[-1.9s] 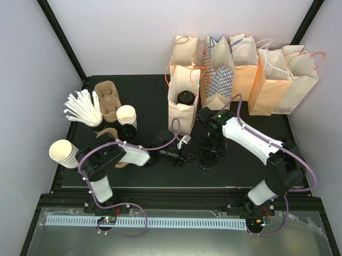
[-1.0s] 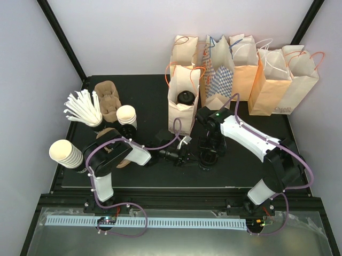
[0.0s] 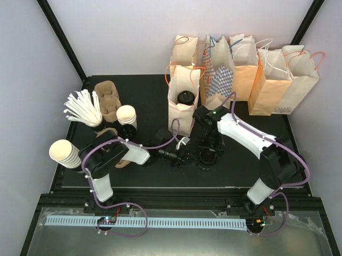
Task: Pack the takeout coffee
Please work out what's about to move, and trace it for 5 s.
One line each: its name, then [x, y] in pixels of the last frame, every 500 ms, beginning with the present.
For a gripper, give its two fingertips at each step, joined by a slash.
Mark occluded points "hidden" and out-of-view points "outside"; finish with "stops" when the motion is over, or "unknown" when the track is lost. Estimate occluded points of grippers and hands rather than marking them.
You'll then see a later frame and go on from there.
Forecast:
cream paper bag with orange handles: [183, 100] [183, 100] [183, 100] [183, 100] [182, 101] [170, 113] [177, 125] [183, 133] [189, 141] [193, 145] [194, 144]
black lidded coffee cup with printed side: [207, 159] [209, 154] [202, 118] [200, 95] [201, 86] [208, 87] [202, 106] [195, 131] [189, 151] [185, 158] [187, 157]
coffee cup with black lid: [186, 99] [186, 99] [186, 99] [186, 99] [185, 99] [172, 112] [181, 122] [190, 127] [198, 133] [204, 136] [204, 136]
brown pulp cup carrier: hidden hidden hidden hidden hidden [167, 121] [174, 132] [180, 137] [185, 144] [191, 148] [192, 149]
robot's left gripper: [194, 165]/[199, 161] [175, 142]/[184, 140] [146, 99]/[162, 94] [157, 89]/[170, 85] [169, 93]/[173, 93] [159, 105]/[159, 105] [165, 127]/[166, 127] [172, 126]/[172, 126] [175, 132]/[176, 132] [176, 136]/[176, 136] [179, 137]/[179, 137]
robot's right gripper: [200, 154]/[214, 156] [201, 149]/[216, 150] [202, 117]/[217, 116] [200, 96]/[216, 94] [200, 87]/[216, 85] [206, 92]/[223, 88] [195, 112]/[209, 108] [198, 145]/[210, 143] [187, 153]/[200, 147] [183, 158]/[196, 150] [182, 151]/[196, 149]

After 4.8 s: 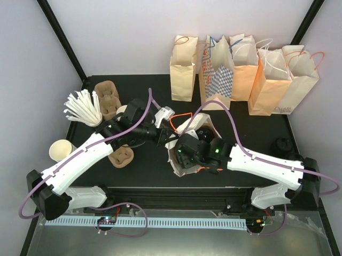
cream paper bag with orange handles: [193, 145] [194, 143] [192, 148] [191, 153] [191, 154] [191, 153] [191, 151] [193, 151] [195, 152] stops
black lidded coffee cup with printed side: [185, 158] [190, 155] [189, 154] [189, 156] [189, 157] [188, 156] [189, 154] [191, 154] [193, 154] [195, 155] [192, 152]
robot's left gripper: [178, 137]/[178, 137] [181, 138]/[181, 138] [179, 134]/[181, 133] [158, 127]/[170, 121] [157, 144]/[167, 139] [164, 168]/[173, 165] [174, 174]/[183, 171] [173, 166]/[184, 163] [147, 140]/[159, 137] [163, 116]/[173, 113] [181, 101]/[186, 103]
robot's right gripper: [180, 156]/[194, 151] [187, 150]/[201, 152] [182, 146]/[197, 149] [183, 152]/[197, 153] [183, 153]/[197, 156] [179, 151]/[194, 155] [179, 151]/[194, 151] [184, 150]/[197, 145] [186, 157]/[200, 151] [188, 156]/[203, 152] [183, 155]/[198, 153]

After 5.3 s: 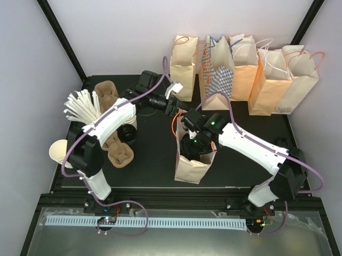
cream paper bag with orange handles: [194, 150] [193, 149] [187, 149] [183, 147] [180, 148] [176, 155] [177, 156] [175, 151] stops
black lidded coffee cup with printed side: [190, 150] [191, 149] [187, 149] [183, 149] [180, 149] [172, 145] [174, 145] [169, 148] [170, 150] hidden hidden
brown pulp cup carrier: hidden hidden hidden [183, 150] [182, 153] [180, 156] [181, 158] [178, 155] [178, 155] hidden hidden
robot's left gripper: [186, 108]/[190, 113] [184, 115]/[184, 116] [170, 117]/[171, 117] [166, 118]/[166, 118] [168, 117]/[168, 118] [181, 122]/[181, 123] [169, 117]/[179, 121] [150, 110]/[165, 119] [167, 134]/[169, 139] [185, 151]/[189, 156] [190, 148]/[195, 153]
robot's right gripper: [182, 155]/[196, 152] [185, 156]/[200, 152] [181, 153]/[195, 147] [178, 150]/[192, 144] [172, 149]/[186, 142] [171, 148]/[181, 137] [171, 147]/[183, 137] [166, 149]/[179, 141] [166, 150]/[180, 145] [165, 151]/[179, 146] [165, 151]/[180, 148]

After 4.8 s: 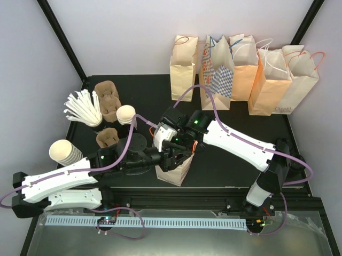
cream paper bag with orange handles: [175, 152] [176, 153] [176, 153] [177, 154] [177, 154] [177, 153] [177, 152] [176, 150] [175, 147] [174, 144] [173, 143]
robot's left gripper: [185, 149]/[191, 154] [198, 148]/[199, 150] [206, 148]/[206, 149] [189, 161]/[193, 165] [184, 153]/[194, 162] [180, 147]/[191, 155] [174, 149]/[183, 154] [183, 148]/[195, 151] [187, 149]/[197, 152] [196, 154]/[203, 156] [204, 156]/[210, 157]
robot's right gripper: [165, 151]/[179, 147] [166, 149]/[181, 146] [167, 149]/[182, 147] [166, 152]/[181, 152] [167, 150]/[182, 152] [167, 152]/[182, 156] [169, 144]/[183, 151] [168, 144]/[181, 152] [168, 144]/[180, 152] [164, 142]/[177, 149] [165, 139]/[178, 147]

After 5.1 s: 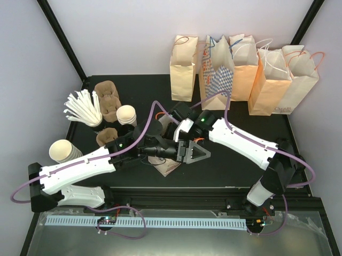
cream paper bag with orange handles: [173, 142] [173, 143] [172, 143] [171, 141] [171, 140] [175, 139] [180, 144] [184, 151] [182, 149] [179, 149] [177, 149]
robot's left gripper: [204, 155]/[211, 156] [183, 146]/[192, 150] [137, 144]/[153, 143] [141, 135]/[154, 135] [150, 135]/[154, 135] [154, 130]/[155, 130] [168, 124]/[169, 125] [183, 120]/[186, 121] [168, 116]/[178, 120] [133, 121]/[153, 122] [137, 145]/[155, 141]
robot's right gripper: [164, 138]/[177, 145] [164, 139]/[177, 147] [161, 138]/[174, 145] [157, 142]/[172, 143] [160, 149]/[170, 140] [167, 145]/[176, 133] [164, 153]/[173, 141] [166, 153]/[177, 142] [166, 151]/[176, 140] [166, 152]/[172, 138] [165, 153]/[170, 138]

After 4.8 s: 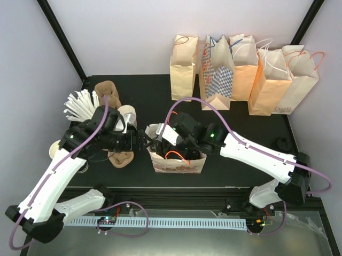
cream paper bag with orange handles: [177, 149] [177, 150] [174, 156] [178, 154] [182, 152] [185, 149] [186, 147] [187, 144] [187, 142] [186, 140] [185, 139]
black lidded coffee cup with printed side: [161, 147] [163, 149] [164, 155] [167, 153] [170, 151] [171, 148] hidden hidden hidden hidden hidden
coffee cup with black lid: [191, 155] [192, 157] [180, 172] [186, 169] [189, 165] [191, 161] [193, 157] [196, 154] [197, 150] [196, 146] [196, 144]
robot's left gripper: [135, 144]/[152, 142] [147, 143]/[153, 142] [165, 133]/[165, 133] [171, 132]/[172, 132] [172, 134]/[172, 134] [169, 129]/[170, 129] [169, 125]/[169, 125] [168, 124]/[169, 125] [169, 122]/[169, 122] [168, 122]/[168, 122] [166, 120]/[166, 121]
robot's right gripper: [165, 152]/[170, 137] [168, 155]/[173, 141] [162, 163]/[171, 149] [167, 156]/[179, 144] [171, 153]/[183, 142] [170, 150]/[181, 140] [173, 152]/[184, 142] [177, 149]/[187, 139] [178, 150]/[187, 139] [176, 149]/[184, 138] [174, 149]/[182, 138]

